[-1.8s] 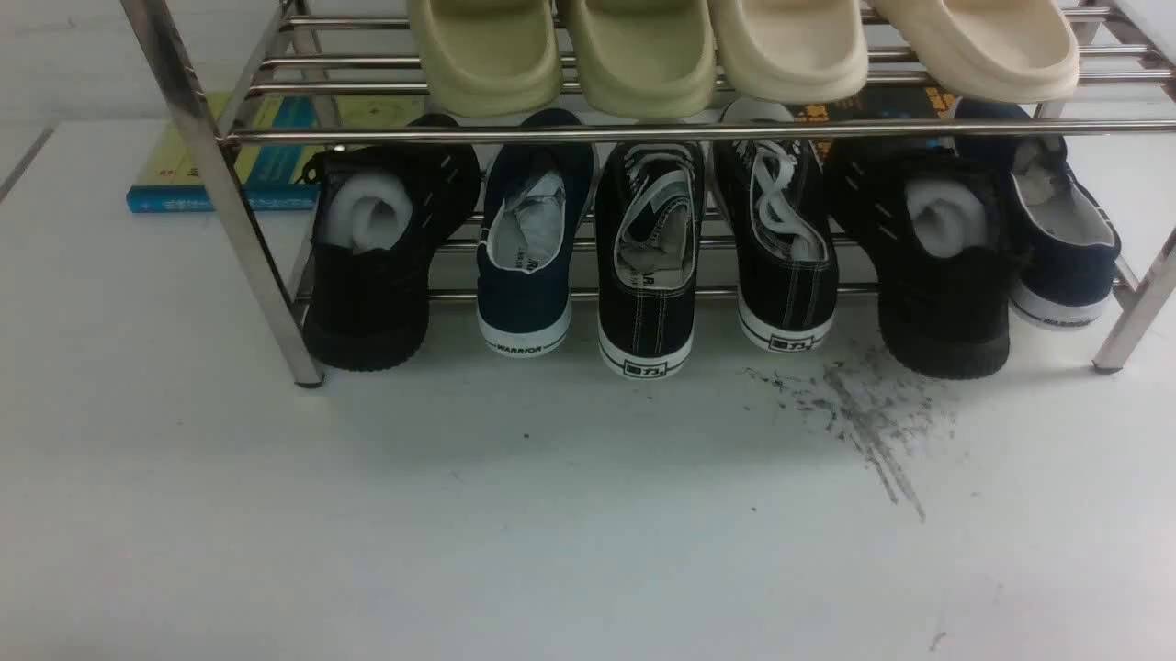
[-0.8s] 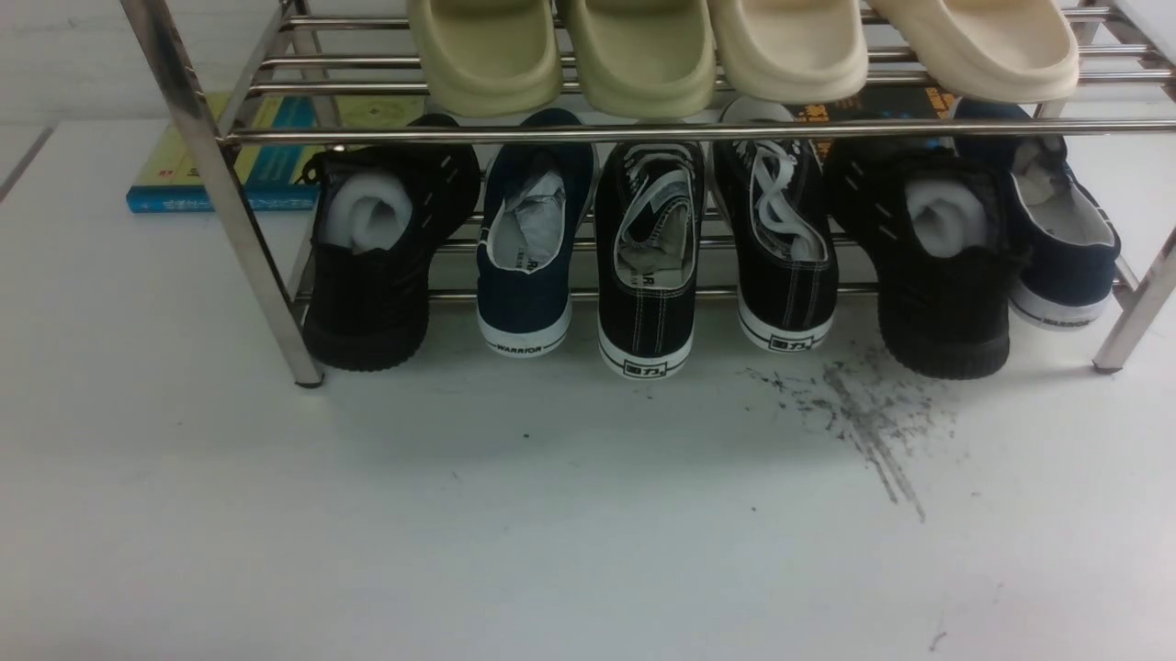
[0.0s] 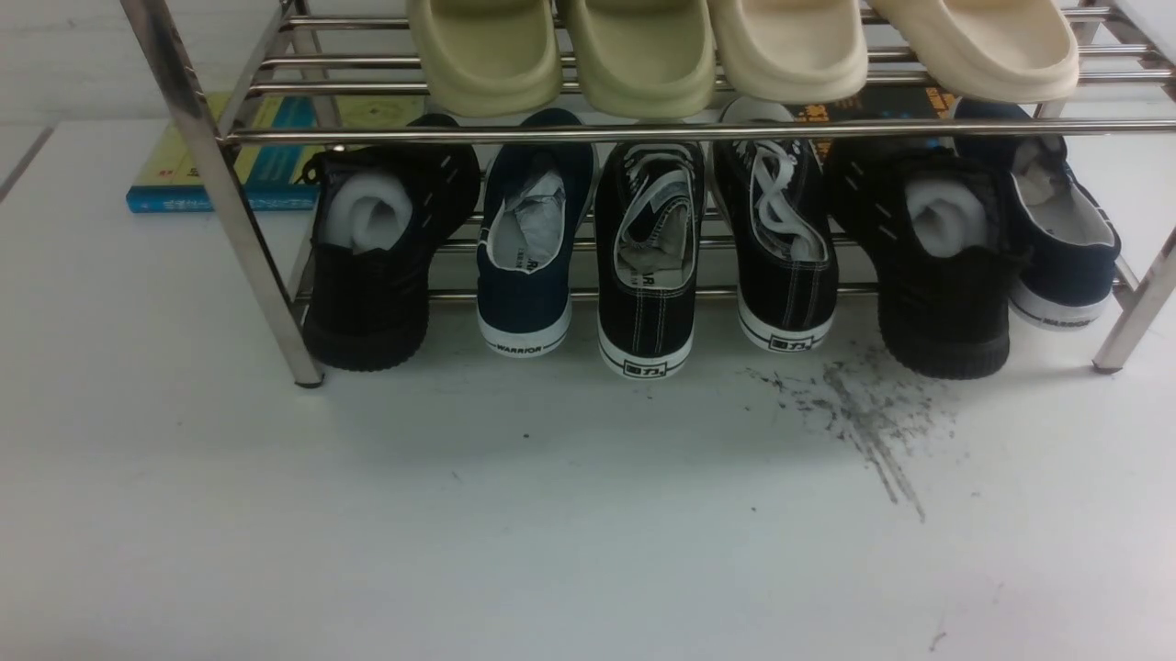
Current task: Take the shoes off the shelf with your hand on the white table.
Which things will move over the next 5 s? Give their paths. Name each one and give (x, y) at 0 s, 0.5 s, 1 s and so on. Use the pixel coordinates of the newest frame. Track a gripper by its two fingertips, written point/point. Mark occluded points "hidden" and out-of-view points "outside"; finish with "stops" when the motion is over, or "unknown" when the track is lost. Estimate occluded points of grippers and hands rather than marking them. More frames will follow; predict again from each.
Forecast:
black knit sneaker: (384, 248) (384, 248) (384, 248) (384, 248) (384, 248) (384, 248) (383, 247) (376, 265) (342, 288) (262, 411) (366, 555)
robot's left gripper: outside outside/(161, 642) (83, 580)/(89, 568) (164, 436)/(170, 433) (247, 262)/(309, 224) (282, 268)/(335, 219) (310, 285)/(348, 245) (327, 282)/(330, 279) (269, 284)/(273, 281) (129, 399)/(134, 394) (274, 607)/(277, 602)

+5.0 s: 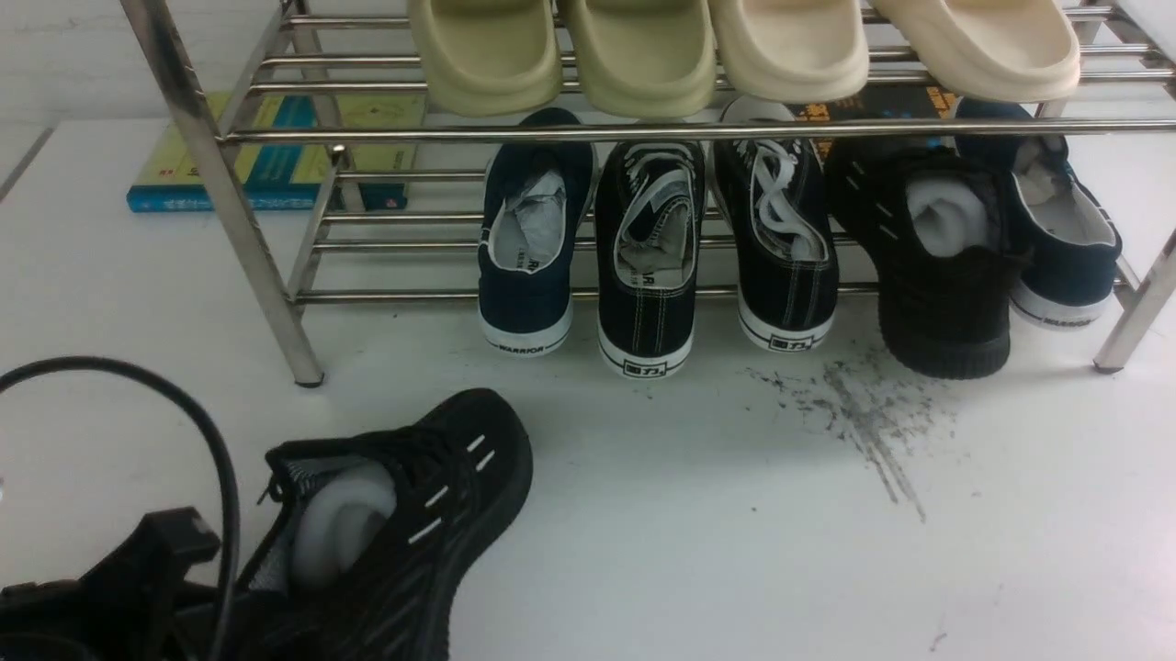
black knit sneaker: (366, 555) (384, 261) (429, 369) (529, 521) (601, 530) (627, 546) (638, 552) (652, 538) stops
robot's left gripper: (274, 607)/(277, 602) (274, 281)/(277, 277) (160, 330)/(164, 326) (464, 538)/(469, 535) (569, 574)/(574, 571) (573, 562)/(578, 557) (604, 596)/(610, 591) (625, 611)/(645, 591) (620, 580)/(674, 552) (359, 507)/(360, 507) (265, 460)/(265, 460)

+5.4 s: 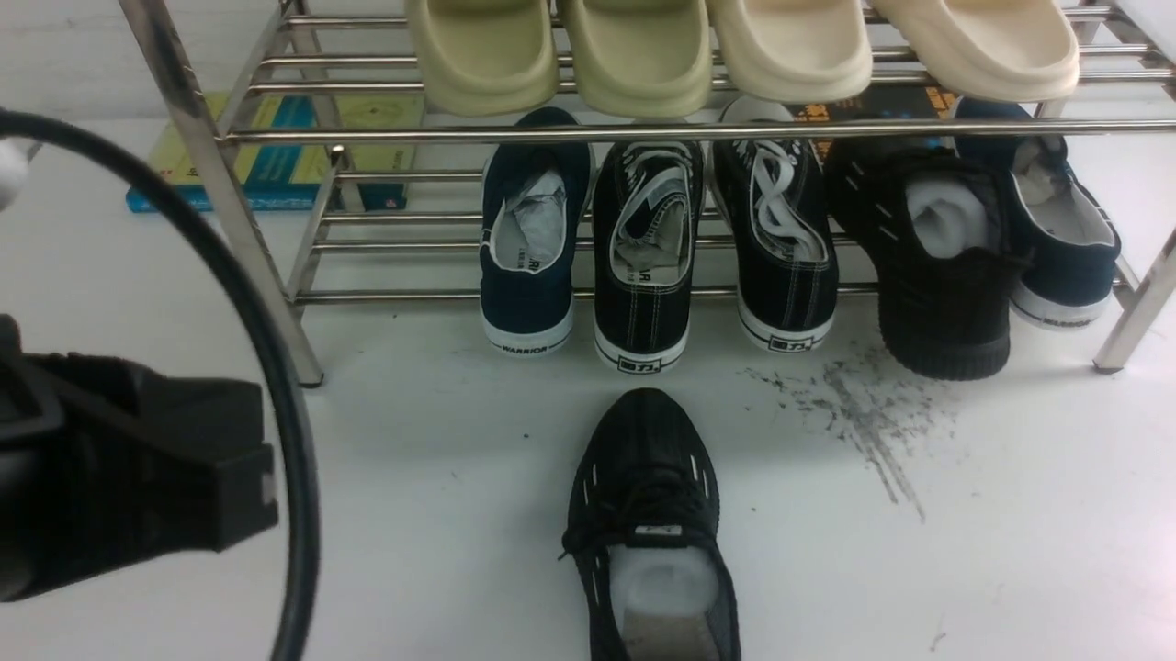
robot's left gripper: (257, 406)/(261, 407) (309, 580)/(314, 580) outside outside/(27, 659) outside outside outside/(29, 659) outside/(26, 659) outside outside/(57, 659) outside/(51, 659)

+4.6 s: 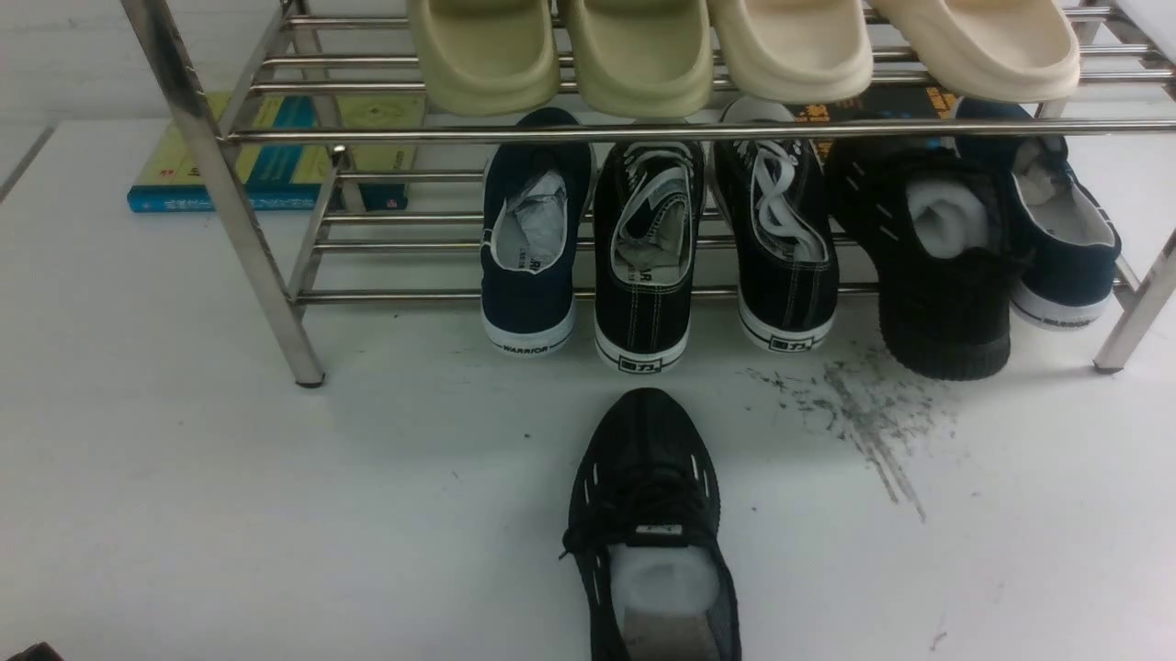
black knit sneaker: (930, 244) (930, 244) (930, 244) (930, 244) (930, 244) (929, 247) (932, 254) (993, 279) (1056, 382) (1009, 493) (877, 528)
robot's left gripper: outside/(57, 659) outside outside outside stops
robot's right gripper: outside outside outside (1032, 412)/(1066, 401) (879, 266)/(928, 240) (868, 280)/(920, 256) (876, 315)/(901, 300) (953, 302)/(955, 301) (1115, 335)/(1118, 333) (1049, 653)/(1052, 650) (840, 614)/(844, 613)

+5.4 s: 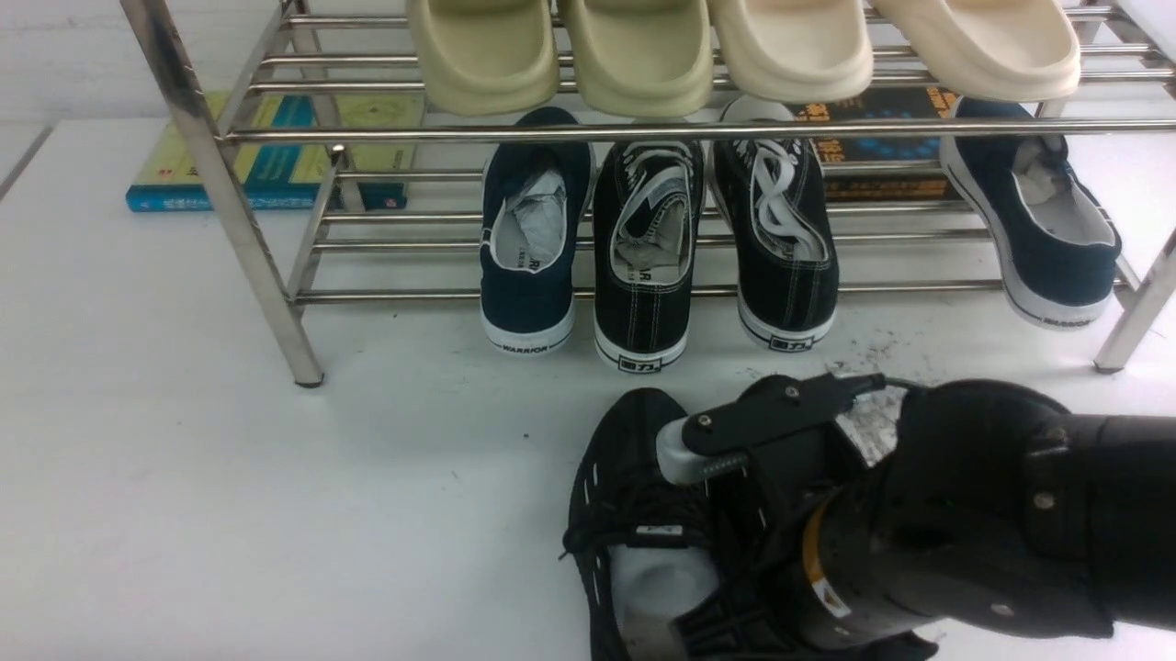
robot's right gripper: (753, 618)/(767, 612) (781, 587)/(879, 535) (1140, 496)/(1147, 491) (1047, 590)/(1047, 589) (1024, 632)/(1025, 629) (1127, 622)/(1130, 619) outside outside stops

